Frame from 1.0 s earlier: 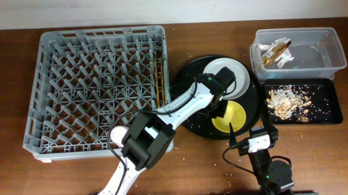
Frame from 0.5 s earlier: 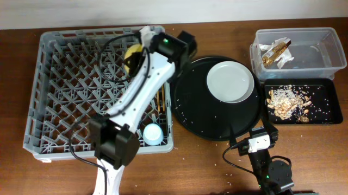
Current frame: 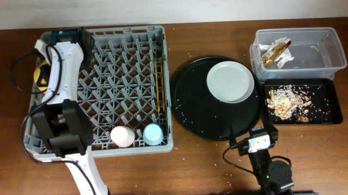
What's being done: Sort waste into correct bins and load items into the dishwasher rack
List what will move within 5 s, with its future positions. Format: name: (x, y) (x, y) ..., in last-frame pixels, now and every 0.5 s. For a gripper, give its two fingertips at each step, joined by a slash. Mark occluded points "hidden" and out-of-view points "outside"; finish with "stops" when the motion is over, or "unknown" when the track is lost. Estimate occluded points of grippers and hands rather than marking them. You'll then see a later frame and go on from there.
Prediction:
yellow bowl: (42, 76) (66, 80) (86, 88) (90, 90) (90, 90) (90, 90) hidden (90, 90) stops
white plate: (230, 82) (230, 82) (234, 80) (227, 93) hidden (131, 77) stops
robot's left gripper: (42, 84)/(42, 84) (58, 86)/(58, 86) (170, 73)/(187, 72) (211, 93)/(213, 92) (123, 44)/(123, 44) (109, 76)/(120, 76) (84, 93)/(123, 83) (51, 131)/(82, 115) (74, 131)/(99, 120) stops

